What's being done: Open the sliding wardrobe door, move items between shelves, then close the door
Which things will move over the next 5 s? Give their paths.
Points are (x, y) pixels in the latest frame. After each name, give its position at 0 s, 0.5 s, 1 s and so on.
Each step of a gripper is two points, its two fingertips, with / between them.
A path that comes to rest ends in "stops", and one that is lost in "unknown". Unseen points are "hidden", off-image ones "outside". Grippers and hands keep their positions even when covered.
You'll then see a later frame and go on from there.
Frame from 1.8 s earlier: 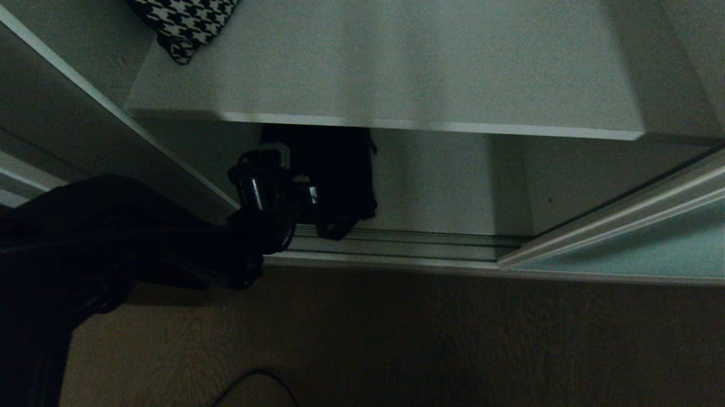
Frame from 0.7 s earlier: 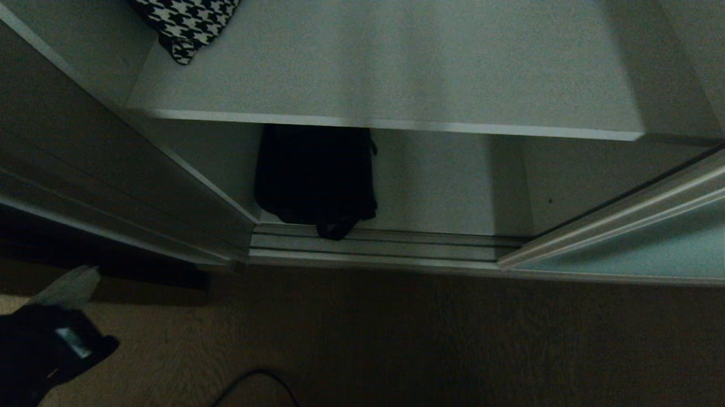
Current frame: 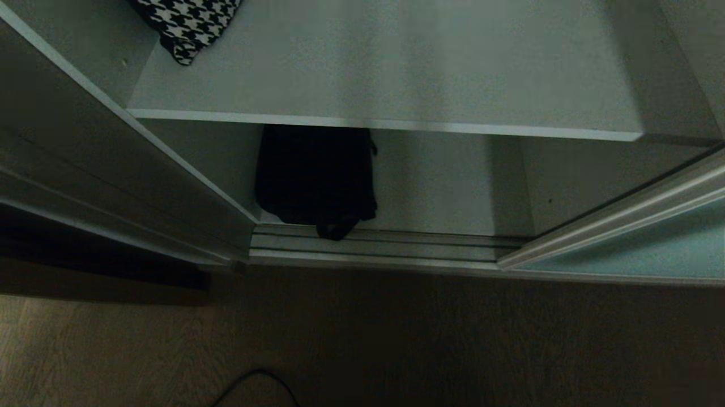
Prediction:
frosted light-blue sliding wardrobe door: (650, 234) (650, 234) (650, 234) (650, 234) (650, 234) (648, 207) (647, 199) (646, 197) (643, 190) (640, 182) (639, 181)

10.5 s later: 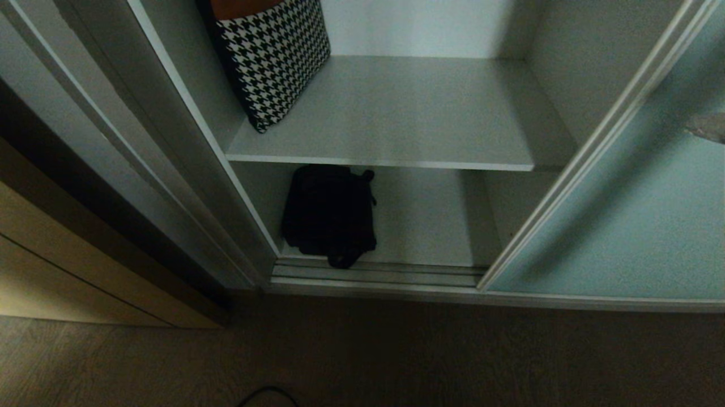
robot's right gripper: (702, 107)/(702, 108) (672, 112)/(672, 112) (653, 119)/(654, 120) (642, 120)/(643, 121) (629, 125)/(629, 126) (620, 118)/(620, 119) (647, 114)/(647, 115) (677, 98)/(677, 99) (657, 104)/(658, 105) (637, 109)/(638, 109) (612, 109)/(612, 110)

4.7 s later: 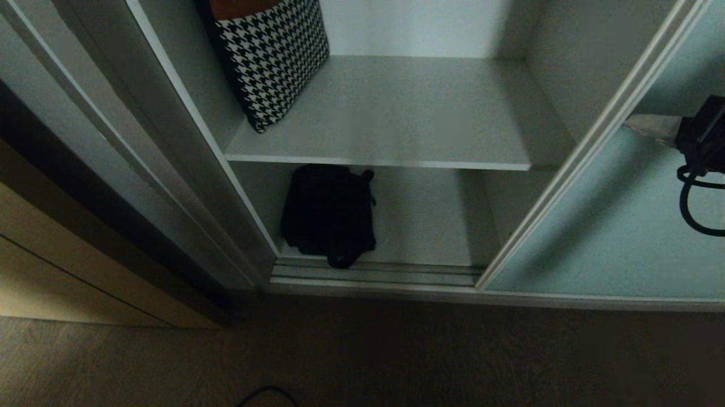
frosted light-blue sliding wardrobe door: (637, 180) (627, 173) (605, 162) (582, 154) (566, 150) (555, 148) stops
robot's right gripper: (628, 110)/(628, 110) (590, 109)/(590, 110) (530, 116)/(531, 116) (595, 77)/(595, 78) outside outside stops

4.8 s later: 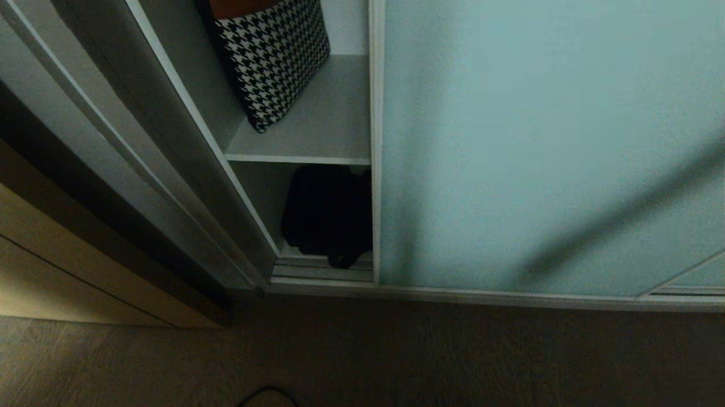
frosted light-blue sliding wardrobe door: (549, 146) (549, 146) (549, 146) (549, 146) (549, 146) (549, 146) (546, 145) (536, 142) (524, 139) (500, 135) (474, 130)

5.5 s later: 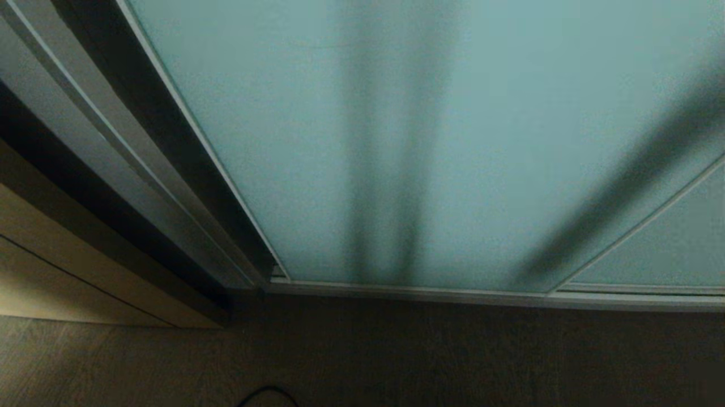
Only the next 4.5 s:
frosted light-blue sliding wardrobe door: (447, 124) (428, 122) (431, 122) (436, 123) stops

